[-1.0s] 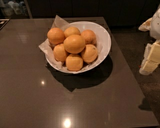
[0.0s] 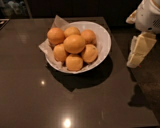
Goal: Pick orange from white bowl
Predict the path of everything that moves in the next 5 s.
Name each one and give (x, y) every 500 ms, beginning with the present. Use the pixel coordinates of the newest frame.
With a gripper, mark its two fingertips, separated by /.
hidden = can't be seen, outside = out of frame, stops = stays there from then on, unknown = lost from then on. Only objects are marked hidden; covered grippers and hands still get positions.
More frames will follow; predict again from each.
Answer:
robot gripper: (131, 65)/(127, 22) (115, 60)/(107, 14) (106, 56)/(98, 11) (98, 53)/(90, 13) (90, 49)/(81, 15) (86, 49)/(78, 21) (82, 49)/(75, 26) (80, 51)/(74, 31) (78, 54)/(74, 35) (78, 57)/(74, 39) (78, 56)/(75, 40)

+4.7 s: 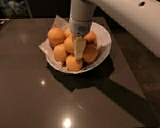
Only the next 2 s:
orange: (75, 44) (75, 43) (80, 40) (84, 38) (84, 37)
robot gripper: (78, 58)/(74, 40) (78, 55)/(75, 39) (83, 53)/(80, 36) (88, 52)/(84, 33) (88, 52)/(84, 32)

